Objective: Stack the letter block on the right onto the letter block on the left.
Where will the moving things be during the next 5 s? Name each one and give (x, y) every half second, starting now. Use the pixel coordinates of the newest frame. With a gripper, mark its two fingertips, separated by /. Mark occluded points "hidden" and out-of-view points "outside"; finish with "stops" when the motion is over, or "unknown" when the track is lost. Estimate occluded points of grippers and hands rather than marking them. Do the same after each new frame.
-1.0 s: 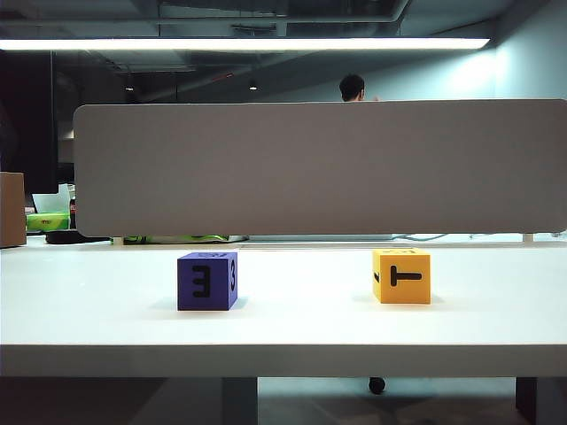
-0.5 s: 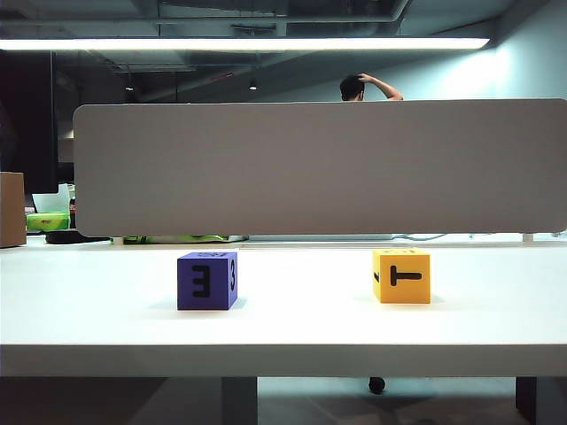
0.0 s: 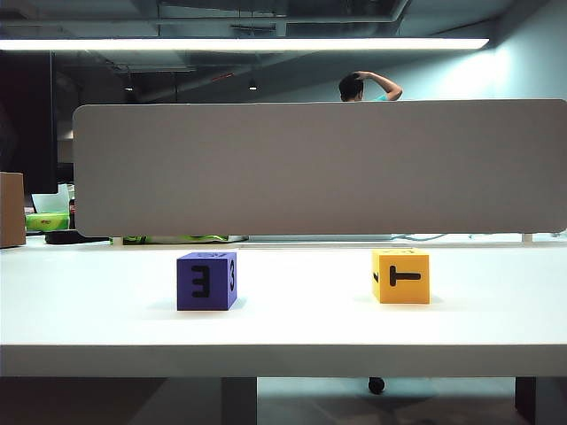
yellow letter block: (401, 275) (401, 275) (401, 275) (400, 275) (383, 267) (365, 258) (278, 191) (237, 189) (225, 213) (216, 231) (216, 231)
robot's left gripper: outside (14, 32)/(14, 32) outside (3, 4)/(3, 4) outside outside outside outside outside stops
robot's right gripper: outside (375, 113)/(432, 126) (356, 235)/(419, 237) (364, 239)/(434, 241) (374, 267)/(426, 269) (350, 258)/(394, 262) (270, 177)/(300, 179) (213, 174)/(235, 169) (204, 214)/(223, 204) (208, 219)/(232, 207) (192, 202)/(224, 185)

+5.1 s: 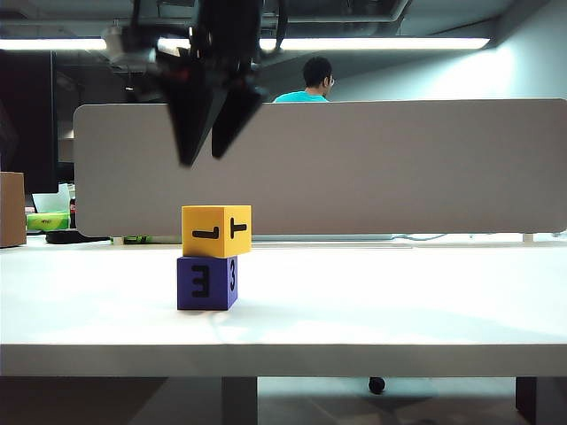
robot's right gripper: (186, 166)/(218, 156) (192, 6)/(195, 7) outside outside outside outside outside outside outside outside outside

